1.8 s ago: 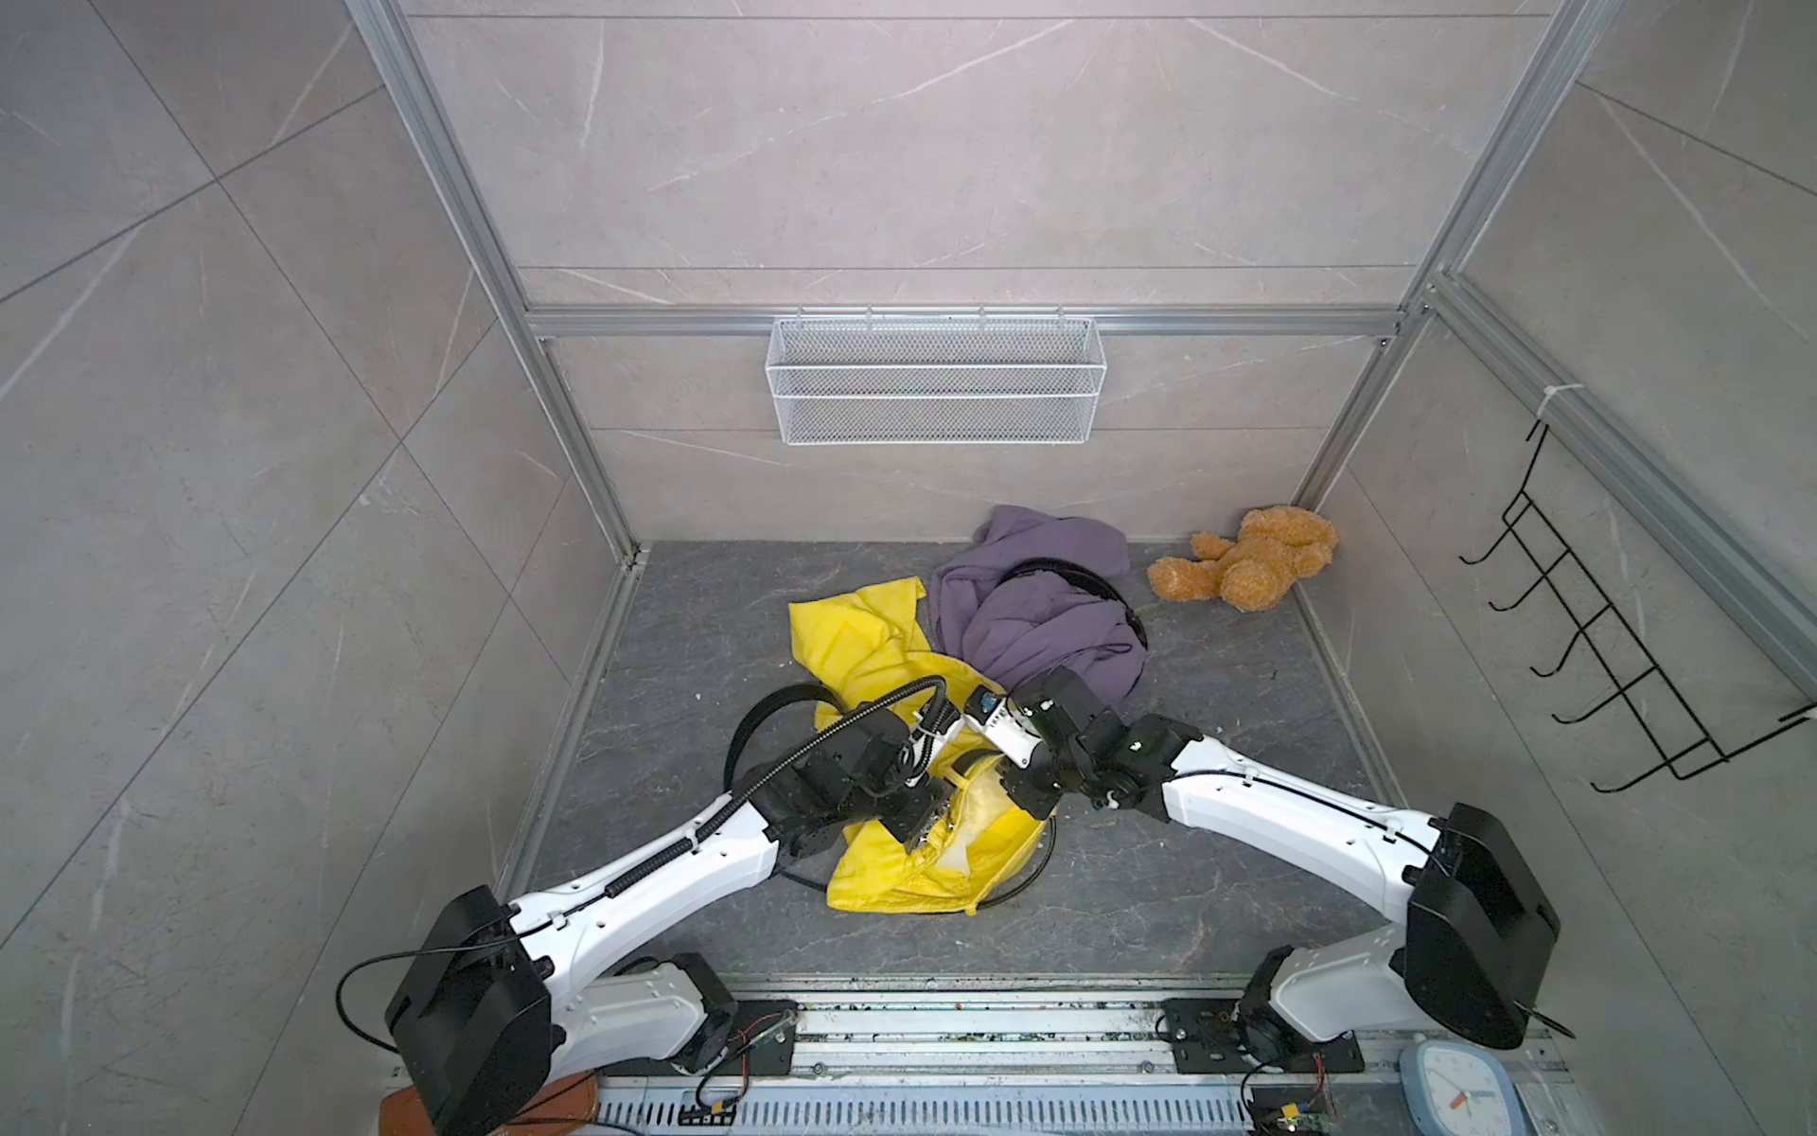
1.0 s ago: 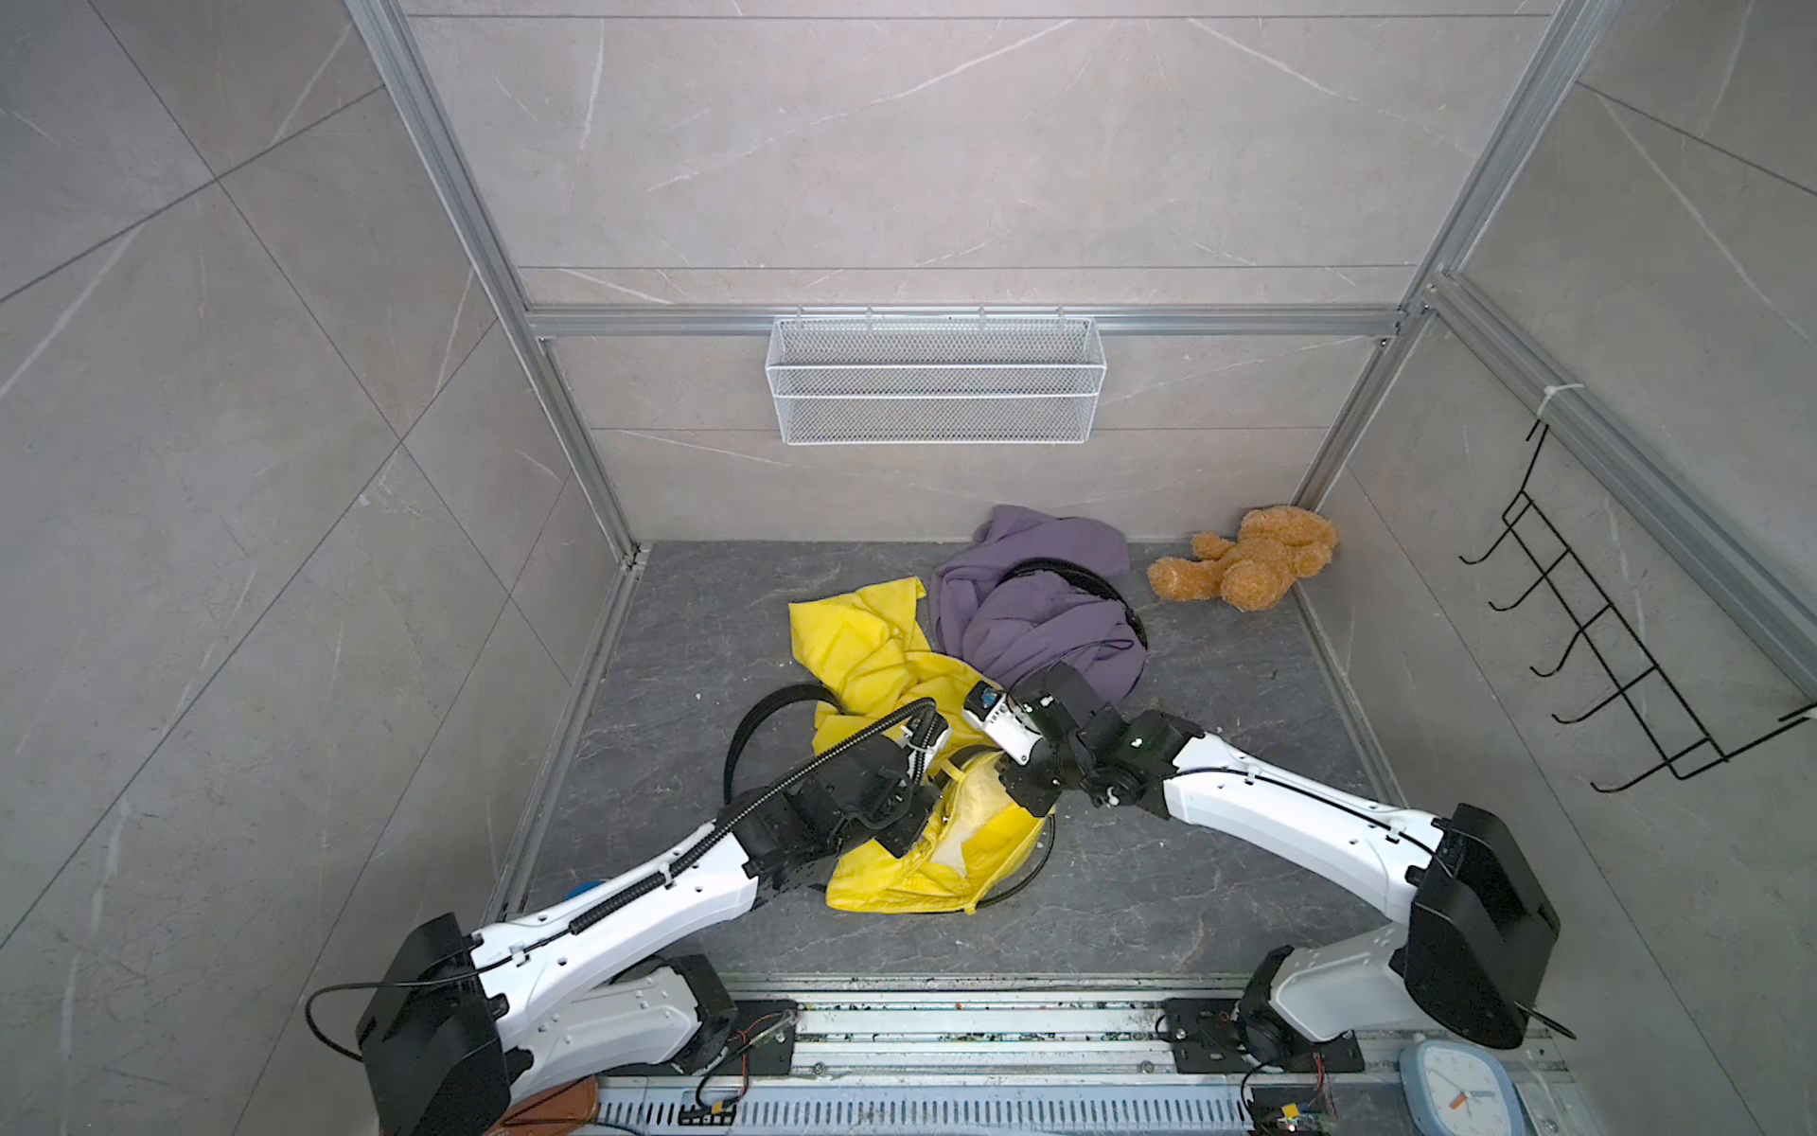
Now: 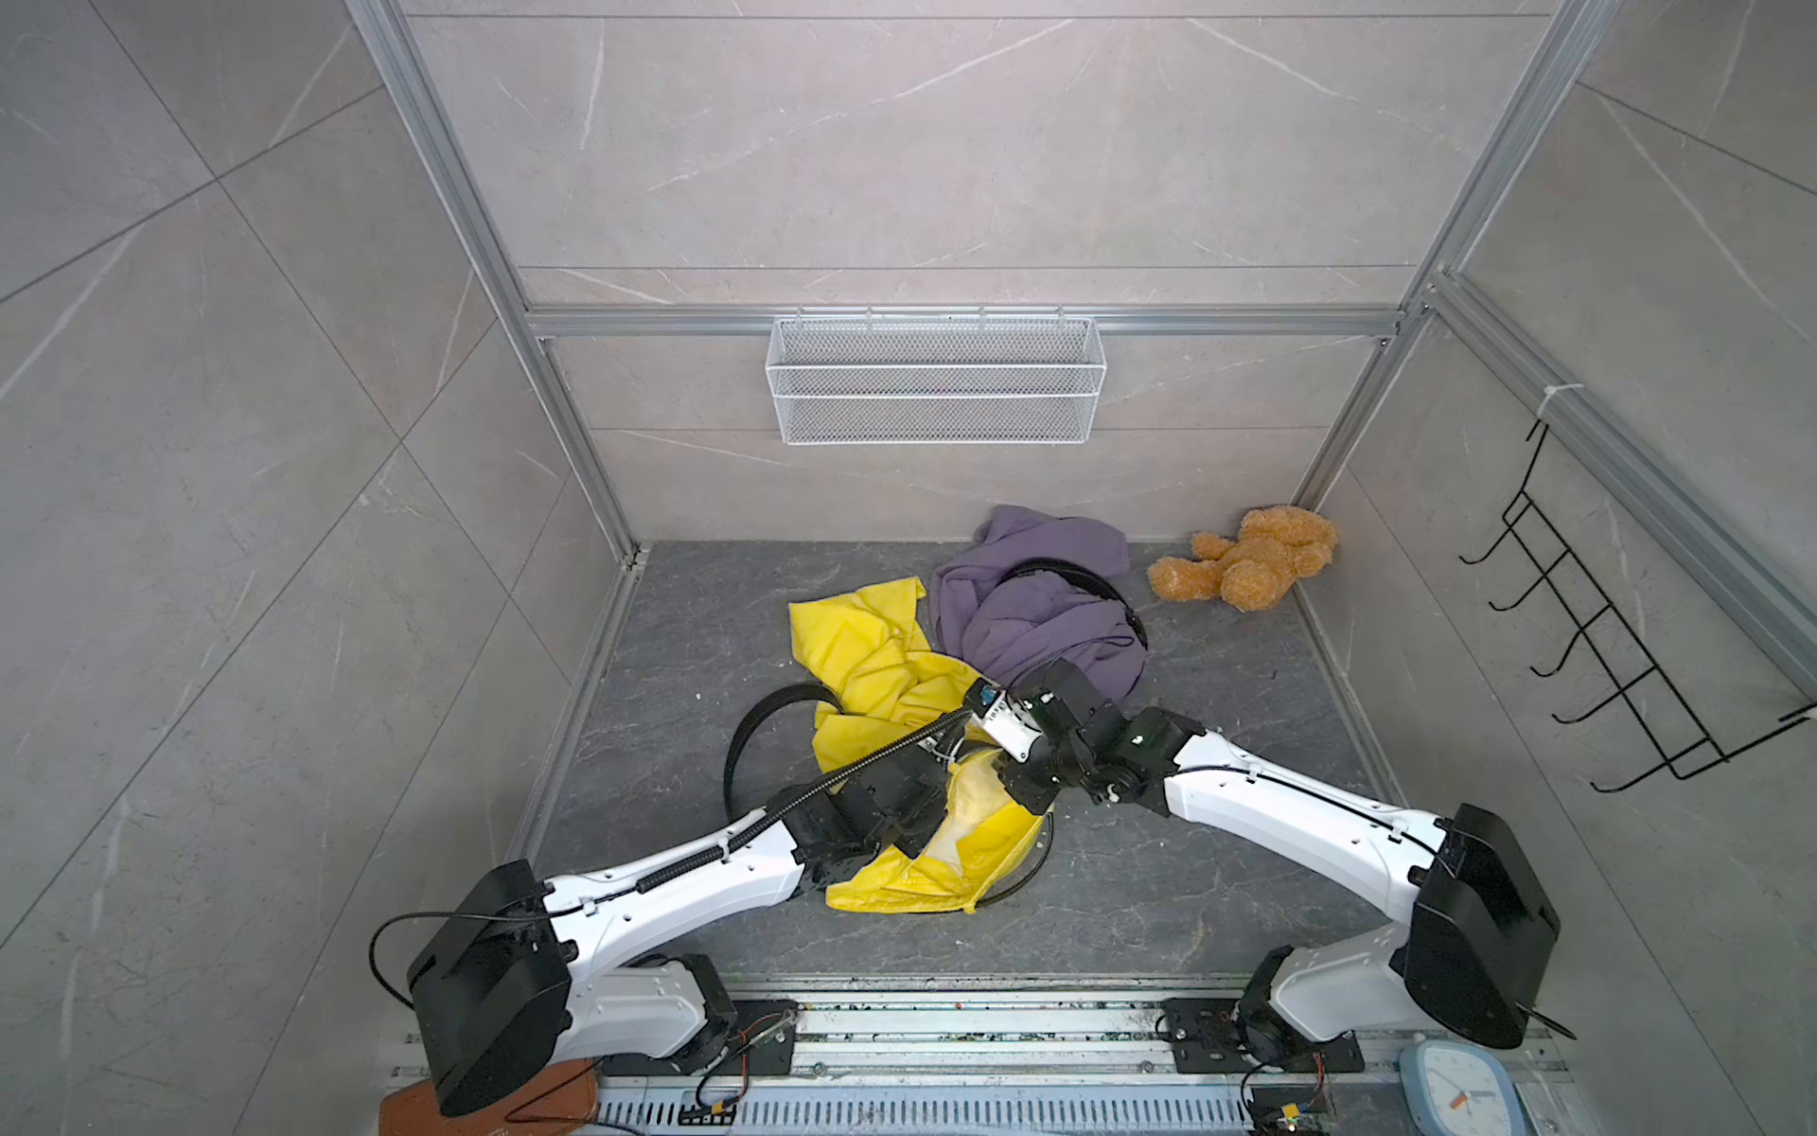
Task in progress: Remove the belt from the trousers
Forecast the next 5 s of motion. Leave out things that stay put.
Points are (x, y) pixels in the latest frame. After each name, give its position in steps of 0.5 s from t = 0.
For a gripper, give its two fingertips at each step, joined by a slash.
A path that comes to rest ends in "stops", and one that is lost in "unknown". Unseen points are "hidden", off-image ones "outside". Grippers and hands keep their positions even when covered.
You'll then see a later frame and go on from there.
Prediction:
yellow trousers: (908, 750) (908, 752) (910, 745) (923, 727) (951, 721) (974, 734) (993, 745) stops
black belt: (875, 792) (875, 793) (870, 786) (874, 761) (900, 733) (886, 707) (867, 693) (908, 724) (951, 730) stops
robot's left gripper: (910, 776)/(933, 795) (925, 769)/(935, 777) (913, 752)/(923, 760) (840, 710)/(852, 716) (717, 680)/(730, 681) (629, 702)/(644, 699) (668, 749)/(682, 746) (760, 694)/(821, 705) (972, 688)/(1010, 729) (1049, 676)/(1070, 708) (1048, 693)/(1049, 694)
robot's right gripper: (996, 768)/(1000, 762) (989, 775)/(1003, 757) (981, 771)/(1016, 739) (1044, 723)/(1076, 708) (1089, 712)/(1121, 701) (1157, 711)/(1185, 708) (1160, 708)/(1178, 707) (1150, 709)/(1170, 708) stops

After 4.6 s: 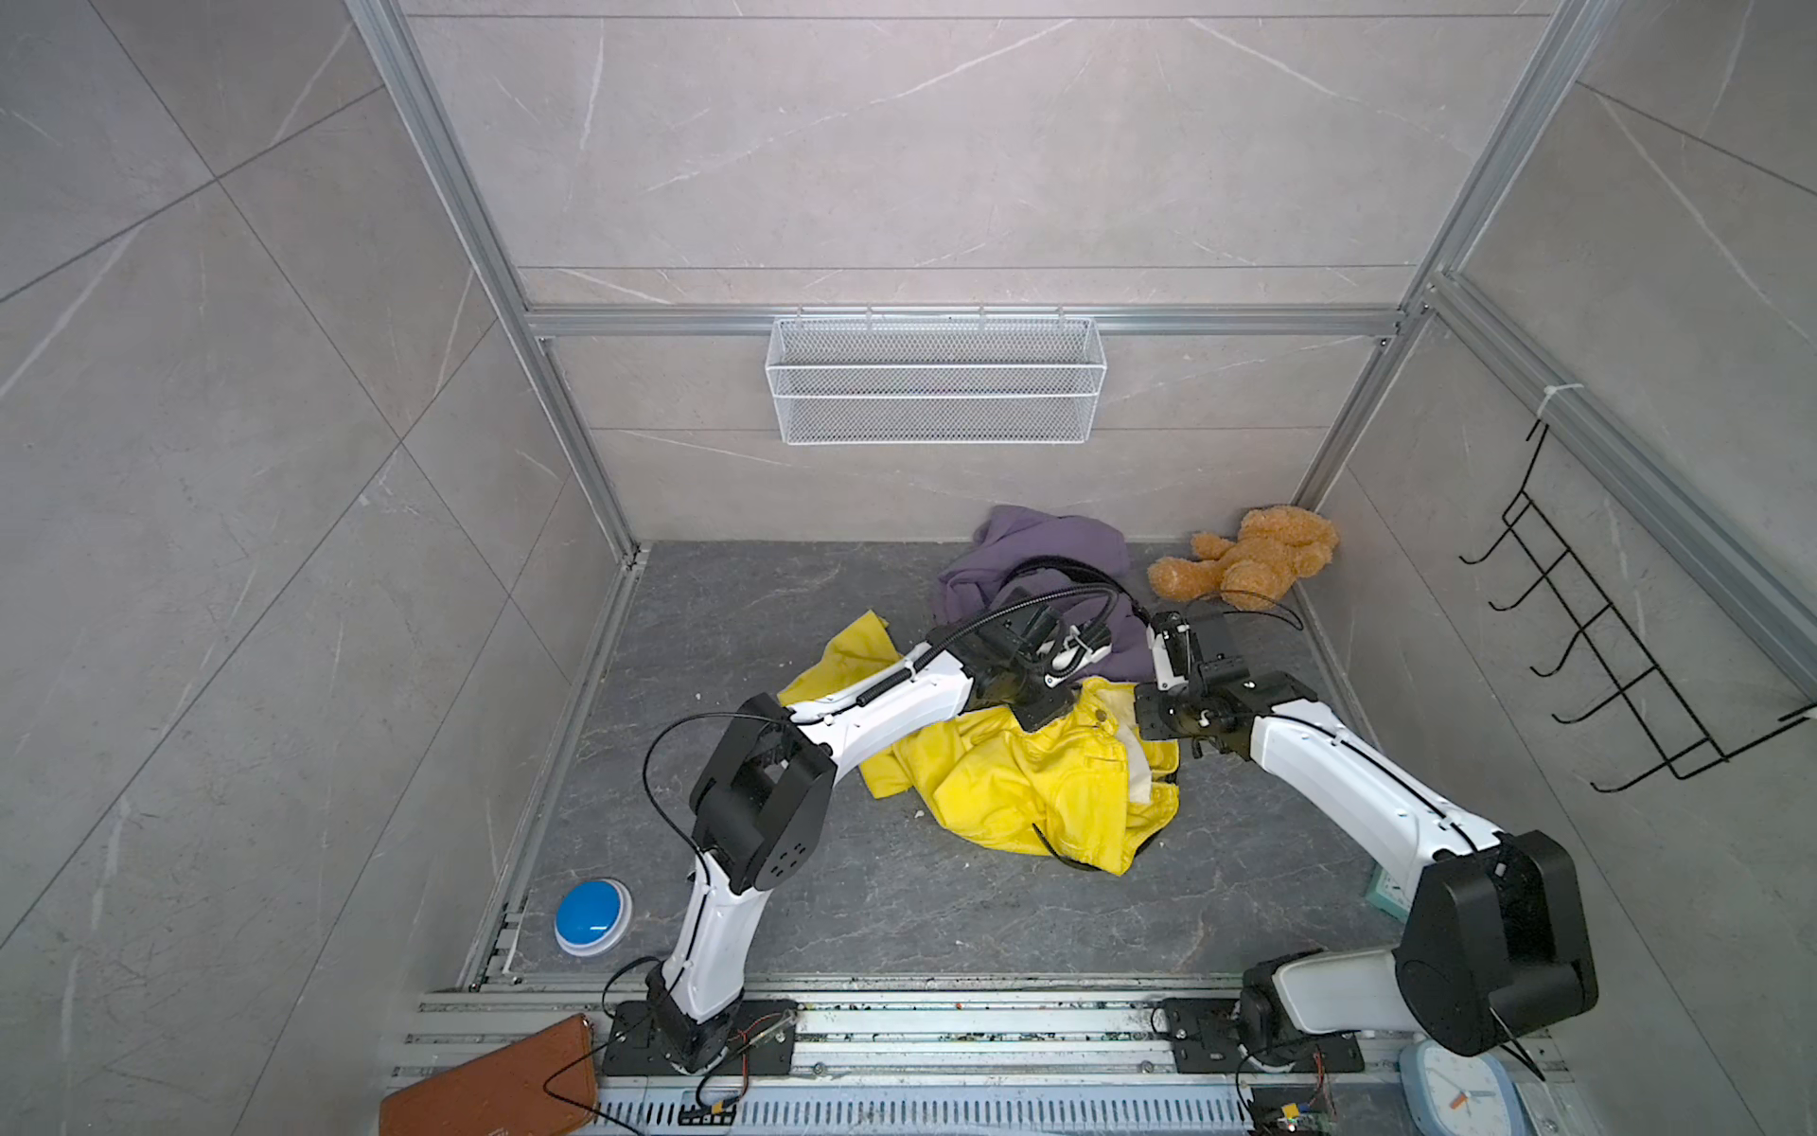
yellow trousers: (996, 747) (993, 747) (987, 741) (986, 735) (996, 742) (1001, 746) (1002, 750) (1002, 750) (1002, 750) (982, 742) (945, 727)
black belt: (965, 721) (962, 721) (922, 722) (850, 704) (811, 654) (744, 653) (722, 674) (778, 639) (757, 654) (742, 673) (738, 678)
robot's left gripper: (1051, 683)/(1068, 710) (1045, 692)/(1046, 694) (1014, 676)/(1015, 677) (885, 618)/(886, 619) (740, 579)/(743, 580) (676, 528)/(678, 528) (741, 508)/(743, 508) (743, 493)/(745, 493) (717, 510)/(719, 510) (707, 575)/(746, 579) (700, 565)/(752, 562)
robot's right gripper: (1140, 710)/(1169, 707) (1133, 711)/(1169, 707) (1126, 711)/(1165, 706) (1123, 698)/(1161, 694) (1150, 704)/(1189, 703) (1164, 710)/(1203, 710) (1154, 714)/(1191, 714) (1149, 712)/(1187, 713) (1122, 709)/(1172, 710) (1061, 781)/(1121, 781) (1062, 787)/(1065, 787)

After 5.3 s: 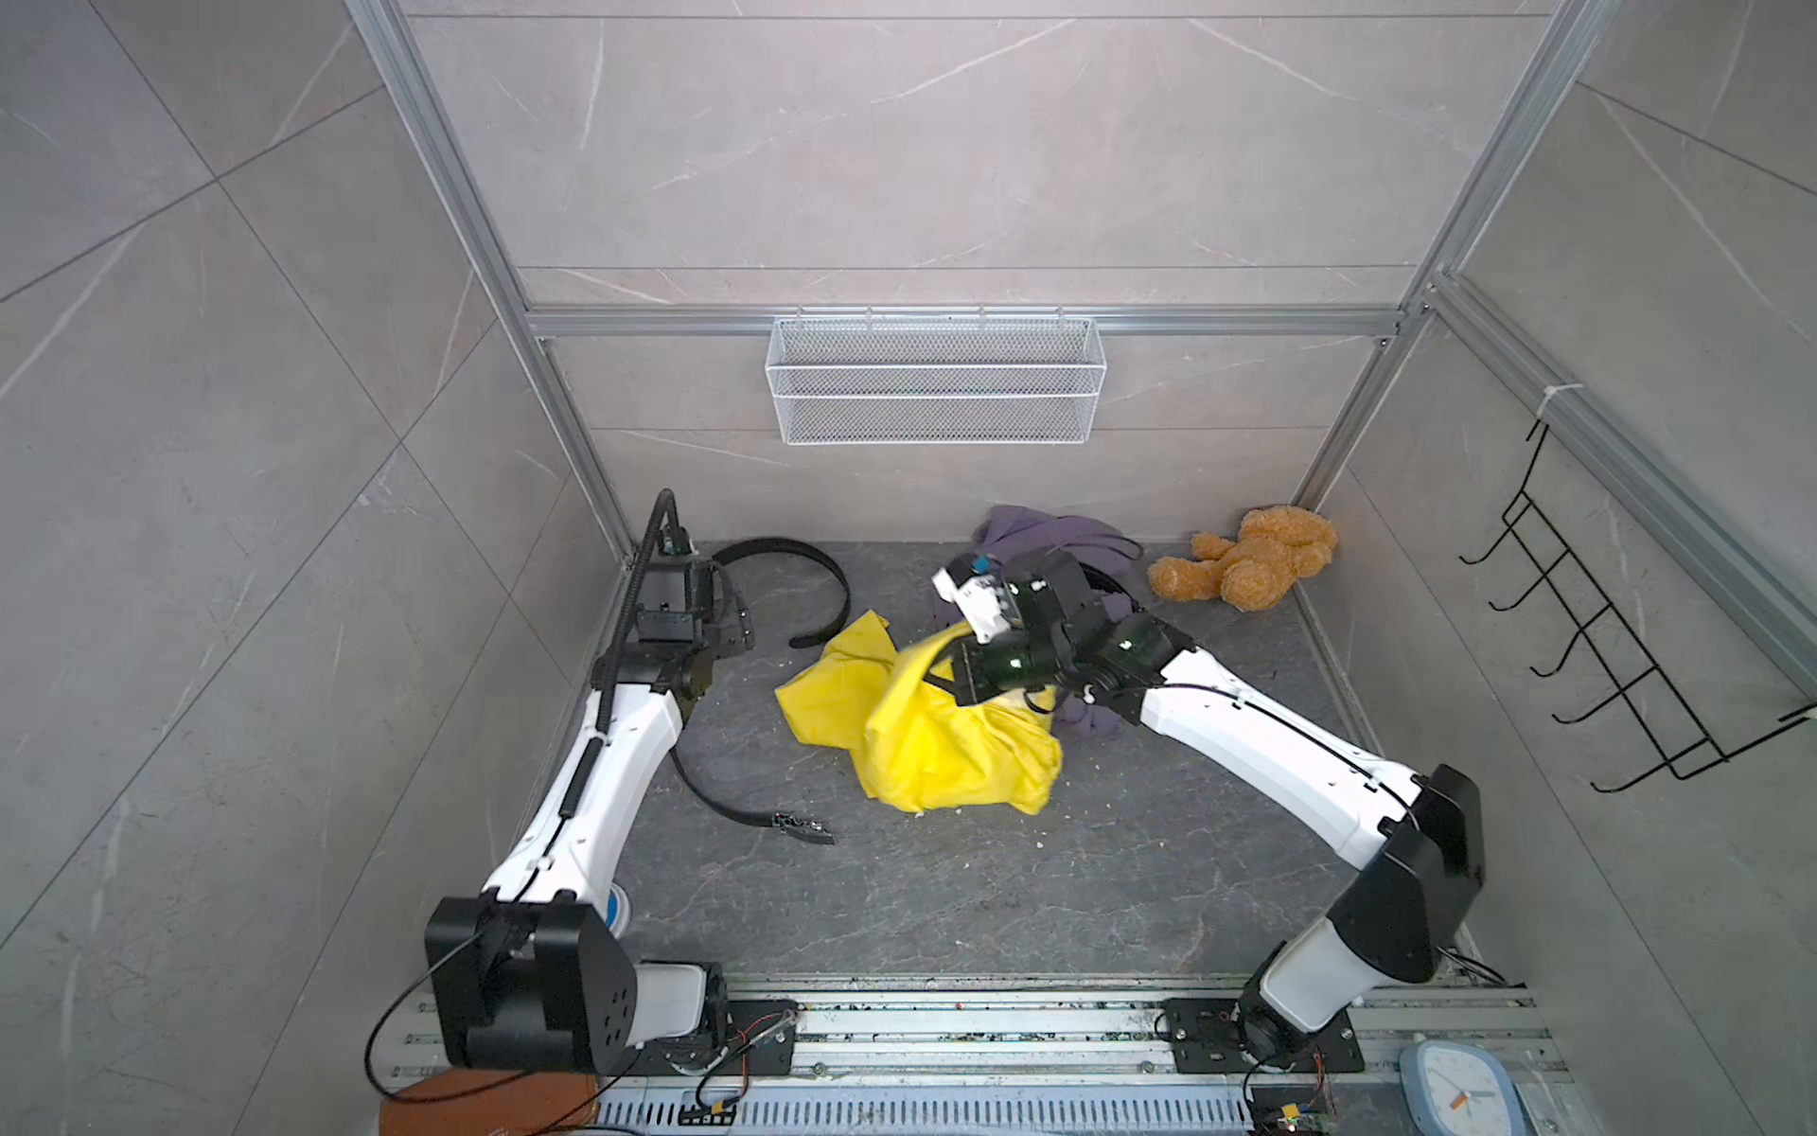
yellow trousers: (923, 719) (857, 717) (792, 716) stops
purple trousers: (1048, 616) (1049, 618) (1050, 619) (1050, 621) (1047, 628) (1043, 658) (1036, 690) (1036, 690) (1034, 688) (1028, 693) (1022, 700)
black belt: (1085, 585) (1085, 585) (1085, 585) (1085, 585) (1077, 591) (1068, 623) (1070, 662) (1070, 662) (1066, 657) (1035, 688) (999, 729)
robot's left gripper: (672, 624)/(732, 612) (630, 640)/(696, 619) (638, 645)/(703, 625) (695, 652)/(759, 637) (741, 653)/(803, 643) (757, 649)/(818, 641) (770, 640)/(830, 634) (770, 638)/(831, 631) (770, 637)/(831, 631) (769, 636)/(830, 629) (759, 628)/(821, 620)
robot's right gripper: (921, 675)/(924, 674) (711, 623)/(713, 622) (718, 647)/(762, 626) (910, 606)/(966, 582) (1042, 623)/(1096, 620) (1028, 739)/(1079, 738) (1116, 679)/(1171, 686) (1143, 714)/(1178, 722) (1131, 718)/(1149, 721) (1169, 637)/(1180, 638) (1102, 588)/(1115, 582)

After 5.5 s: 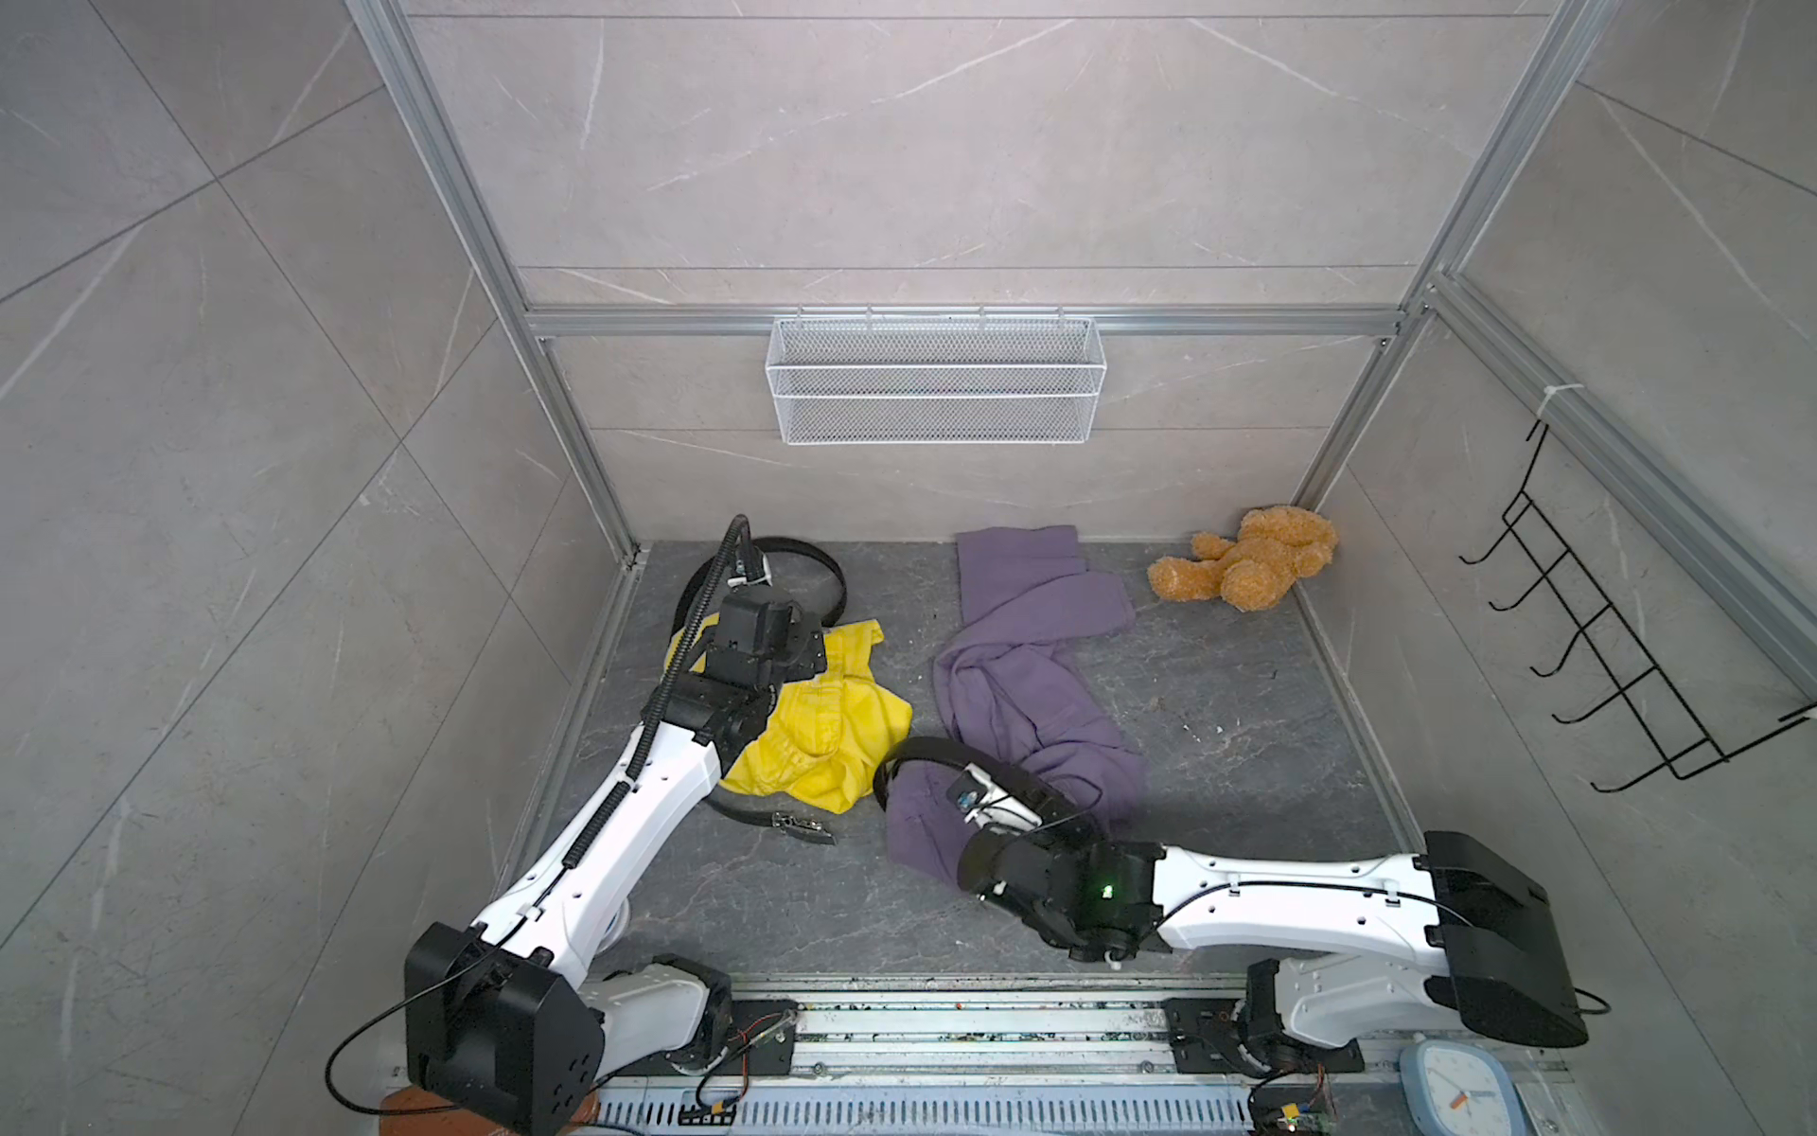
purple trousers: (1016, 707) (1016, 716) (1022, 707) (1019, 707) (1014, 693) (1023, 690) (1025, 692) (1023, 701) (1017, 707) (1022, 689) (1077, 625)
black belt: (962, 770) (957, 761) (977, 733) (977, 733) (998, 669) (1004, 663) (1005, 667) (1004, 676) (1018, 677) (1037, 640) (1157, 504)
robot's left gripper: (744, 634)/(808, 626) (778, 648)/(840, 645) (794, 651)/(855, 650) (805, 654)/(865, 654) (853, 622)/(912, 639) (926, 620)/(978, 663) (936, 639)/(982, 686) (958, 659)/(962, 663) (972, 643)/(976, 648) (966, 630)/(969, 636) (939, 584)/(967, 619)
robot's right gripper: (1009, 805)/(1035, 776) (987, 864)/(1034, 803) (1039, 749)/(1095, 743) (1049, 767)/(1074, 764) (1059, 704)/(1066, 701) (1070, 690)/(1078, 683) (1074, 686)/(1082, 679) (1037, 714)/(1095, 663) (1055, 685)/(1097, 637) (1007, 735)/(1010, 695) (1016, 685)/(1022, 676)

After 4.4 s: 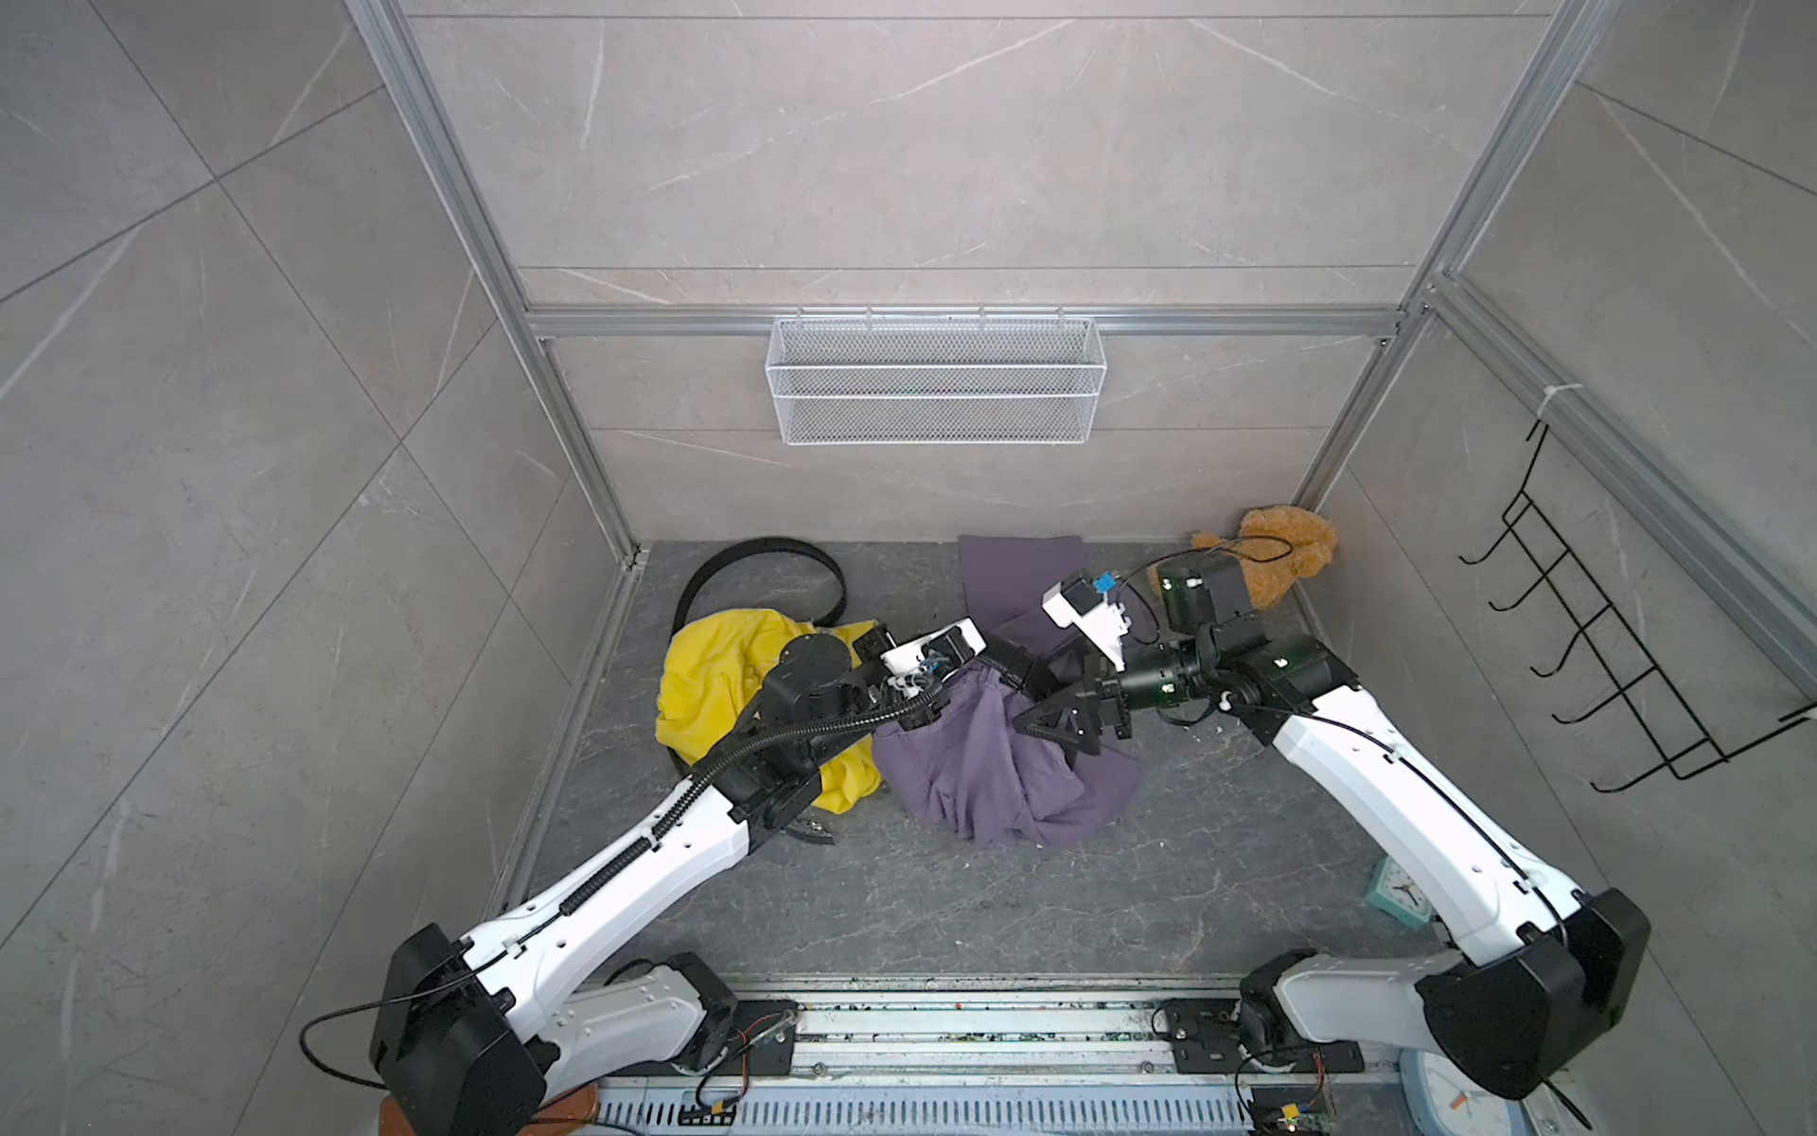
purple trousers: (1011, 701) (1066, 638) (1122, 574) (1107, 595) (1061, 665) (1042, 726) (1034, 769) (1037, 773) (1047, 769) (1067, 751) (1087, 734)
black belt: (1014, 667) (1133, 531) (1252, 395) (1163, 513) (1025, 746) (1012, 858) (994, 889) (994, 889) (998, 874) (1008, 837) (1019, 800)
robot's left gripper: (966, 631)/(969, 637) (967, 612)/(973, 621) (879, 556)/(935, 599) (856, 577)/(915, 617) (818, 595)/(883, 630) (833, 627)/(894, 658) (817, 659)/(880, 683) (803, 709)/(865, 723) (811, 716)/(871, 729) (826, 727)/(885, 740) (864, 750)/(921, 762)
robot's right gripper: (1015, 725)/(1023, 679) (1003, 719)/(1006, 710) (1158, 455)/(1175, 449) (1038, 593)/(1051, 582) (979, 875)/(1006, 816) (983, 885)/(1026, 818) (958, 845)/(1006, 786) (988, 834)/(1026, 775) (1018, 793)/(1032, 779) (1080, 753)/(1101, 755) (1006, 728)/(1054, 683)

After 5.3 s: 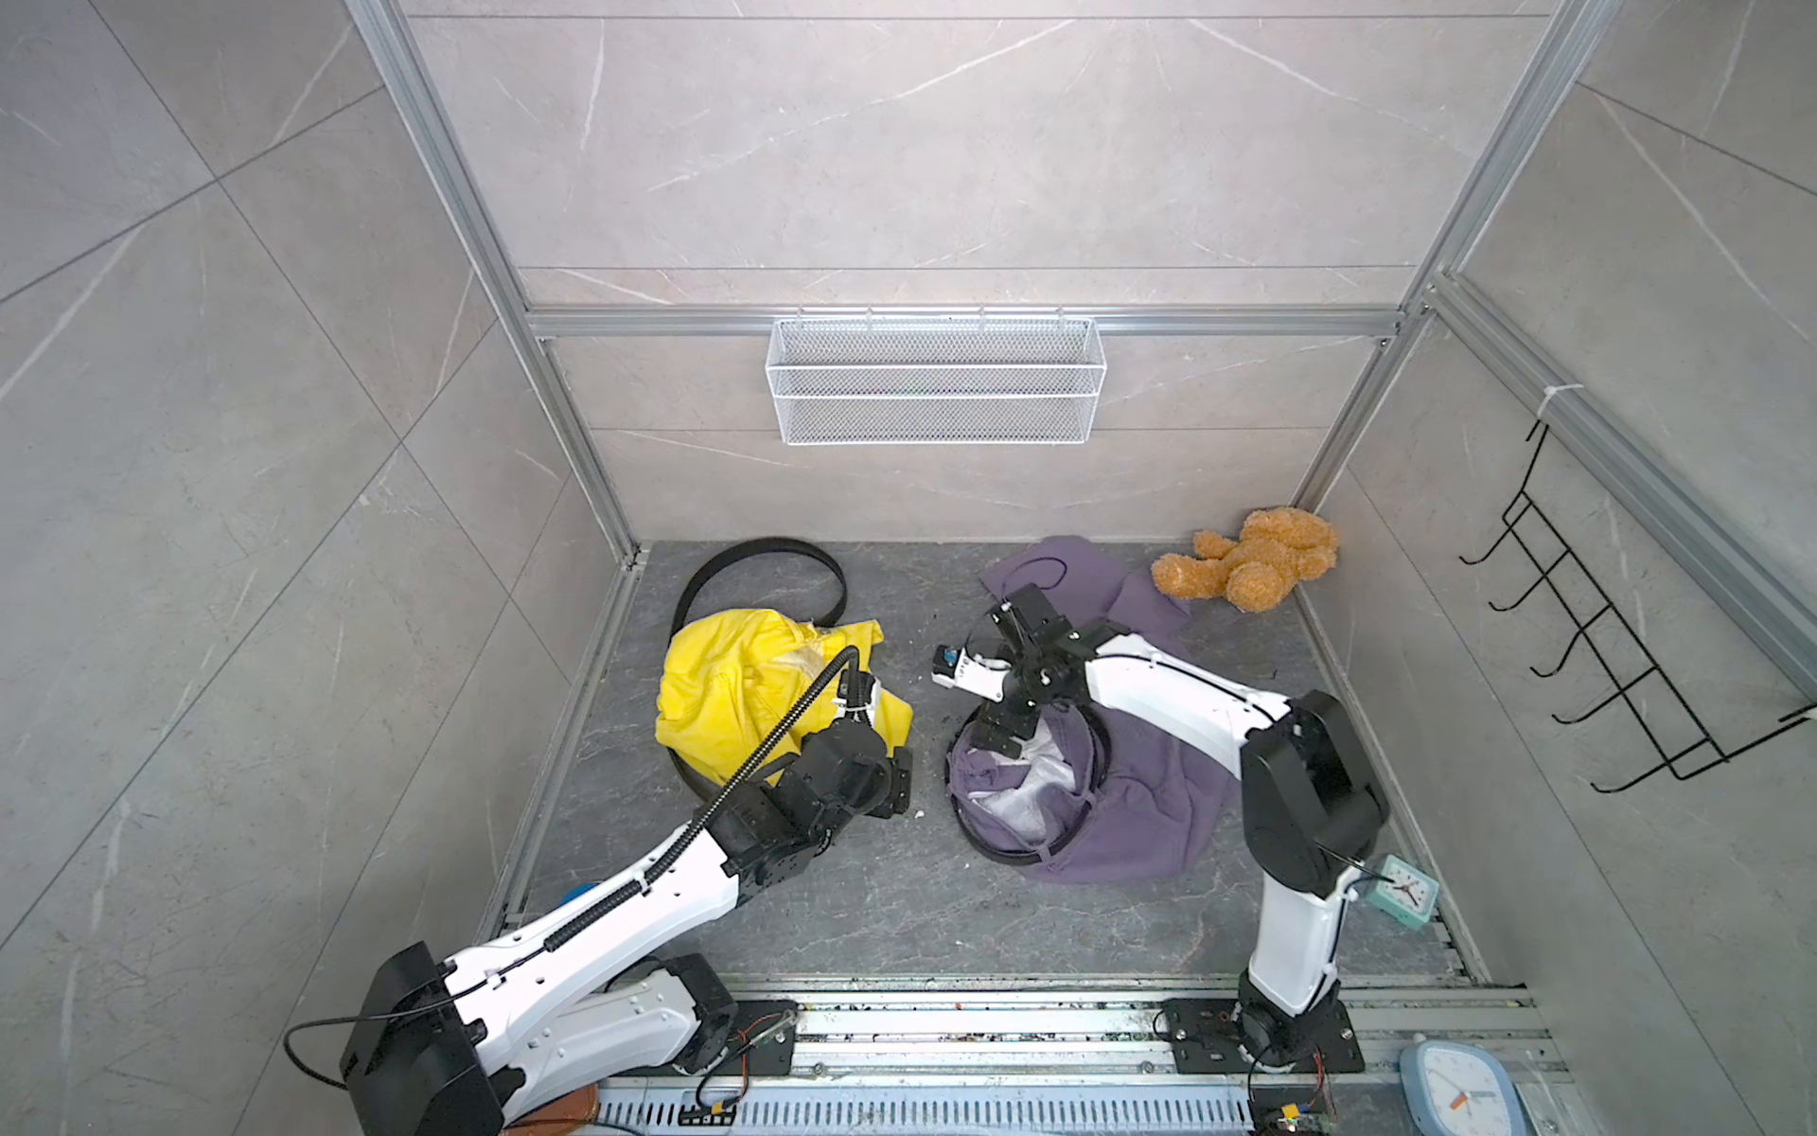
purple trousers: (1099, 724) (1099, 724) (1081, 705) (1008, 585) (997, 619) (1003, 640) (1008, 642) (1008, 645) (1008, 647) (1006, 661) (1005, 670)
black belt: (1025, 778) (1025, 778) (1006, 725) (963, 554) (1002, 620) (1015, 649) (1016, 651) (1017, 653) (1017, 658) (1004, 694) (996, 716)
robot's left gripper: (849, 744)/(908, 754) (821, 750)/(882, 759) (822, 752)/(883, 760) (821, 669)/(891, 673) (857, 616)/(930, 643) (890, 617)/(960, 645) (890, 618)/(952, 650) (879, 618)/(932, 643) (896, 626)/(941, 648) (932, 618)/(947, 626) (953, 652)/(955, 655)
robot's right gripper: (976, 744)/(993, 684) (1006, 730)/(1008, 676) (989, 710)/(990, 705) (1006, 440)/(1014, 434) (1043, 551)/(1052, 547) (1049, 555)/(1059, 550) (1049, 557)/(1059, 553) (1050, 560)/(1060, 555) (1056, 557)/(1066, 553) (1054, 612)/(1064, 607) (1039, 698)/(1091, 645)

